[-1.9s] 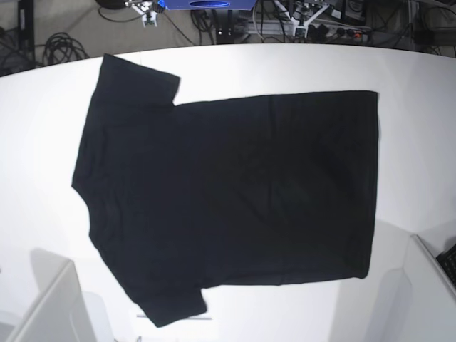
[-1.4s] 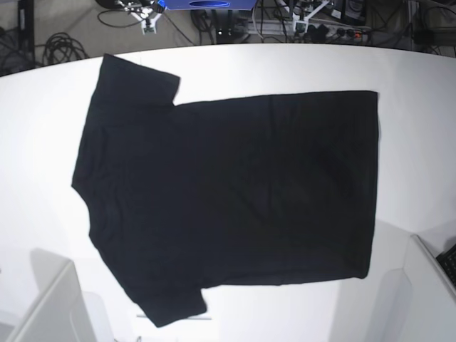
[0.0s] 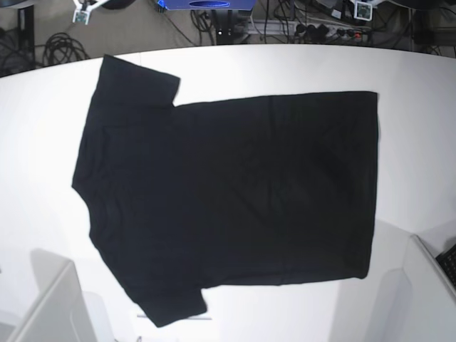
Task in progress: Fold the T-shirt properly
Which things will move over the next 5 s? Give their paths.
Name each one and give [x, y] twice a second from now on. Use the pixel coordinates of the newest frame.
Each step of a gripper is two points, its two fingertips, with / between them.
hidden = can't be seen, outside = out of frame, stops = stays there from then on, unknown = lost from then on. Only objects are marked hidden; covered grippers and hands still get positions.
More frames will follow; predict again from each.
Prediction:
black T-shirt: [219, 190] [219, 190] [219, 190] [219, 190] [220, 190] [220, 190] [220, 190] [220, 189] [217, 181] [217, 173] [217, 164]
robot's left gripper: [355, 25]/[355, 25] [367, 60]/[366, 60] [386, 95]/[385, 95] [402, 91]/[371, 96] [399, 89]/[373, 97] [392, 93]/[368, 104] [381, 98]/[358, 110] [363, 107]/[362, 107] [362, 91]/[362, 91] [363, 69]/[362, 69] [364, 85]/[364, 85]
robot's right gripper: [91, 7]/[91, 7] [54, 63]/[54, 63] [86, 101]/[75, 95] [94, 108]/[81, 95] [113, 105]/[97, 95] [109, 97]/[108, 97] [108, 97]/[108, 97] [108, 97]/[108, 97] [92, 87]/[92, 86] [93, 67]/[93, 67] [90, 92]/[90, 92]

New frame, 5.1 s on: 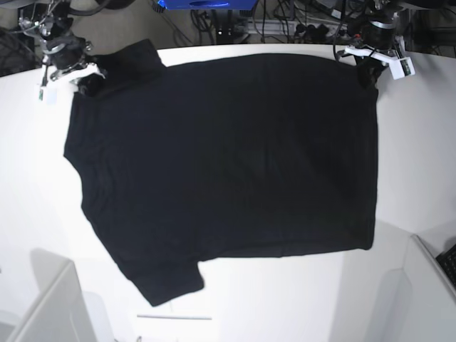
black T-shirt: [217, 162] [222, 171] [227, 180] [224, 191] [226, 194] stops
robot's left gripper: [364, 88]/[363, 89] [362, 104]/[361, 104] [368, 115]/[368, 115] [372, 135]/[371, 135] [374, 146]/[374, 147] [374, 155]/[374, 155] [374, 159]/[373, 160] [387, 164]/[370, 175] [410, 110]/[394, 124] [397, 104]/[382, 117] [386, 113]/[372, 126]
robot's right gripper: [90, 99]/[89, 98] [96, 132]/[96, 131] [94, 156]/[94, 155] [94, 176]/[94, 175] [102, 192]/[101, 191] [109, 201]/[109, 201] [103, 197]/[103, 197] [98, 203]/[87, 192] [63, 152]/[55, 137] [81, 136]/[73, 117] [78, 153]/[72, 134]

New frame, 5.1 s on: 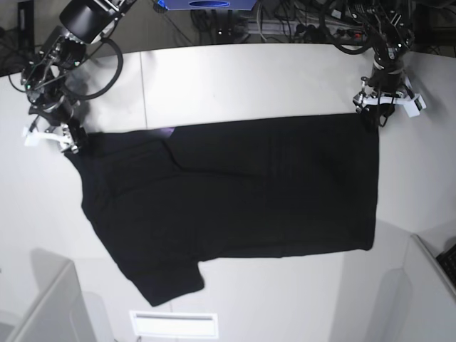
black T-shirt: [225, 195] [225, 195] [225, 195] [231, 186] [236, 168] [238, 150] [237, 141] stops
robot's left gripper: [383, 118]/[368, 131] [381, 123]/[368, 136] [372, 127]/[371, 128] [381, 117]/[380, 118] [388, 106]/[387, 107] [395, 88]/[394, 88] [395, 78]/[394, 79] [396, 77]/[394, 78] [450, 80]/[432, 92] [451, 121]/[443, 127] [450, 129]/[443, 134]
robot's right gripper: [78, 154]/[72, 135] [76, 159]/[71, 140] [76, 154]/[73, 143] [79, 144]/[79, 143] [82, 121]/[82, 119] [81, 95]/[81, 93] [85, 74]/[84, 73] [85, 78]/[83, 70] [51, 88]/[47, 75] [67, 156]/[59, 145] [109, 223]/[98, 214]

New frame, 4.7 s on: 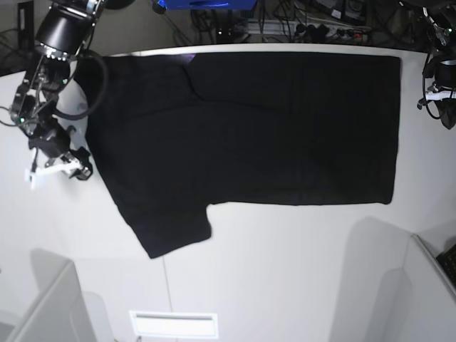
robot's left gripper: [448, 128]/[447, 128] outside/[437, 137] [455, 119]/[435, 133] [453, 115]/[434, 129] [449, 140]/[428, 154] [428, 176]/[405, 188] [402, 199]/[380, 210] [392, 205]/[369, 213] [381, 204]/[380, 204] [382, 194]/[381, 195] [391, 200]/[390, 201]
robot's right gripper: [85, 182]/[76, 173] [126, 236]/[107, 226] [136, 237]/[115, 232] [145, 232]/[127, 229] [136, 230]/[136, 230] [137, 230]/[136, 230] [137, 230]/[136, 230] [137, 230]/[136, 230] [136, 230]/[136, 230] [133, 234]/[132, 234] [129, 241]/[128, 241]

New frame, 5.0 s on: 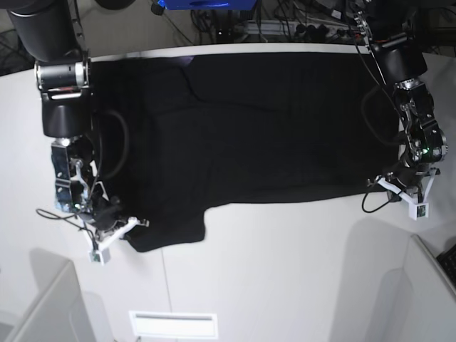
black T-shirt: [235, 135] [233, 131] [233, 120] [233, 113] [232, 107] [233, 103] [235, 100] stops
robot's left gripper: [391, 200]/[390, 201] [394, 186]/[393, 187] [402, 169]/[401, 169] [400, 159]/[399, 159] [403, 147]/[402, 147] [401, 138]/[400, 138] [401, 132]/[400, 133] [398, 116]/[397, 116] [397, 111]/[396, 111] [407, 111]/[385, 113] [380, 113]/[380, 113]
robot's right gripper: [129, 241]/[128, 241] [127, 226]/[126, 226] [109, 212]/[108, 212] [106, 196]/[105, 196] [92, 173]/[91, 172] [85, 154]/[84, 154] [77, 137]/[77, 136] [86, 117]/[86, 117] [87, 111]/[87, 111] [82, 128]/[76, 125] [92, 150]/[92, 150]

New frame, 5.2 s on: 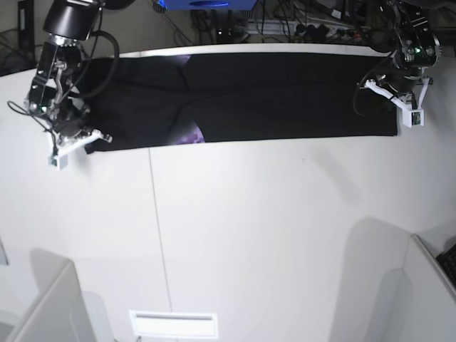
black T-shirt: [236, 100] [237, 105] [242, 123] [250, 139] [253, 136] [254, 136] [254, 136] [254, 136] [267, 133] [261, 133] [246, 133]
robot's left gripper: [380, 111]/[380, 111] [378, 105]/[378, 105] [372, 117]/[372, 117] [389, 143]/[389, 143] [424, 153]/[424, 153] [438, 128]/[406, 134] [410, 131]/[387, 135] [398, 129]/[396, 130] [411, 130]/[408, 130] [387, 133]/[384, 133] [341, 136]/[338, 136]
robot's right gripper: [91, 148]/[91, 148] [107, 125]/[107, 125] [112, 147]/[112, 147] [125, 152]/[125, 152] [119, 156]/[119, 156] [121, 155]/[121, 155] [123, 149]/[123, 149] [131, 146]/[131, 146] [133, 140]/[133, 140] stops

